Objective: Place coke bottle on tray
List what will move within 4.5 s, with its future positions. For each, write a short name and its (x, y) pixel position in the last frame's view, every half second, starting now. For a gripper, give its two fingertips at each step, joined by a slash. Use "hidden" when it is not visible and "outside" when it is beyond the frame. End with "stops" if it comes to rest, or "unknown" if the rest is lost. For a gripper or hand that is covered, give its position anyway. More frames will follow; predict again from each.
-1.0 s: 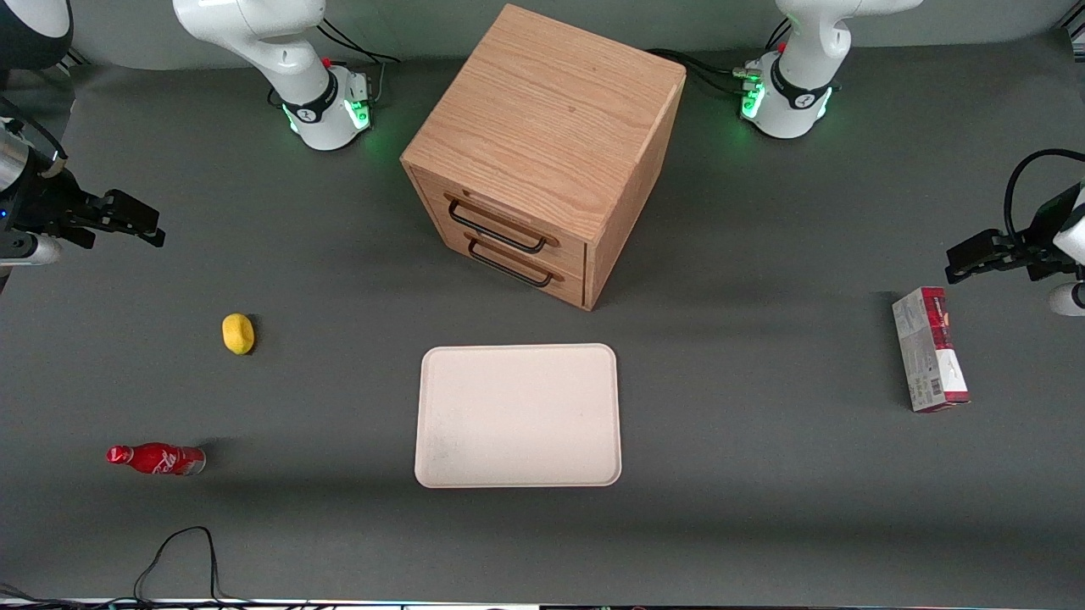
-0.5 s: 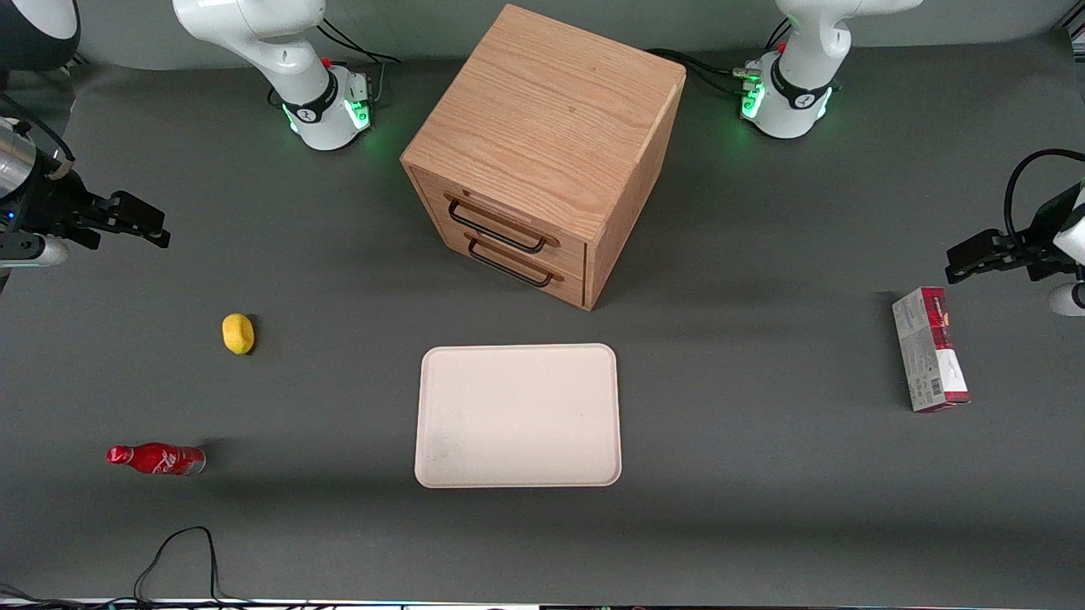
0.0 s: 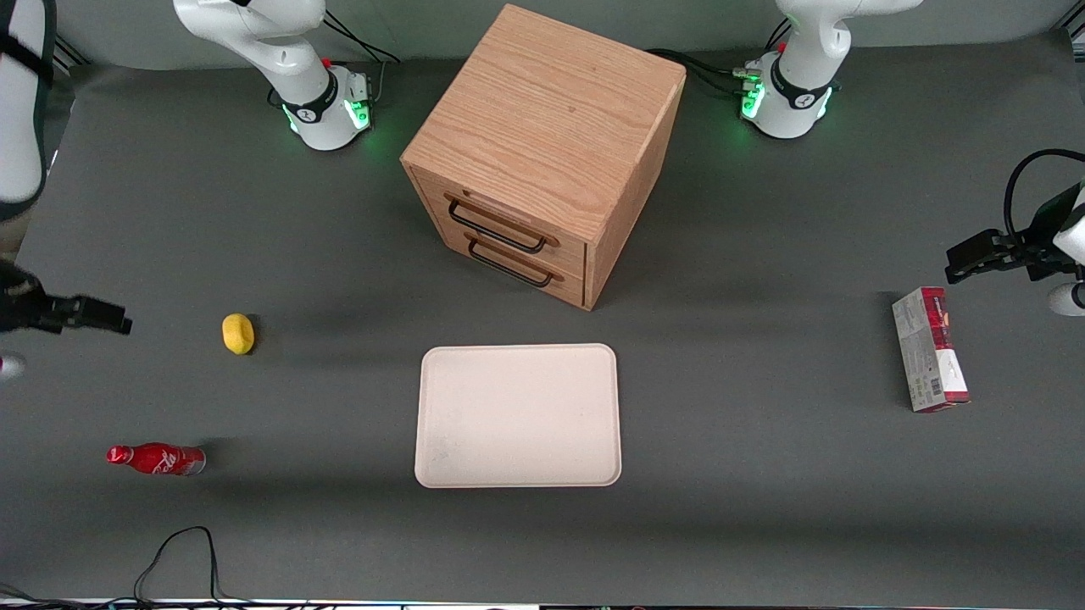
red coke bottle: (159, 459) (159, 459) (159, 459) (159, 459) (158, 459) (161, 454) (237, 420) (314, 392) (407, 416) (427, 436)
gripper: (65, 328)/(128, 329) (76, 403)/(134, 401) (80, 429)/(135, 426) (100, 449)/(150, 447) (121, 452)/(141, 451) (123, 447)/(141, 447) (143, 392)/(163, 395) (287, 373)/(307, 378) (409, 399)/(428, 401) (407, 427)/(424, 428)

